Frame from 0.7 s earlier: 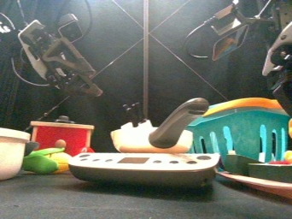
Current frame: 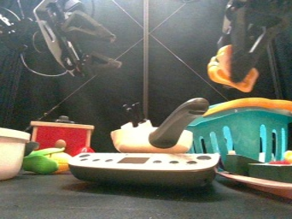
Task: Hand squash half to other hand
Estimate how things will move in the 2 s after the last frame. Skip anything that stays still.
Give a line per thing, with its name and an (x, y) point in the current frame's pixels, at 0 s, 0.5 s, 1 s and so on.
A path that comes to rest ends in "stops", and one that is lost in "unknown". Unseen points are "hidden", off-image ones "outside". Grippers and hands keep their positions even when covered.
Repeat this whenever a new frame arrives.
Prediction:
orange squash half: (230, 70) (176, 58) (171, 63) (169, 68) (167, 73)
robot's left gripper: (99, 43) (121, 39) (139, 52) (146, 54) (150, 64)
robot's right gripper: (234, 61) (181, 51) (176, 56) (175, 66) (171, 66)

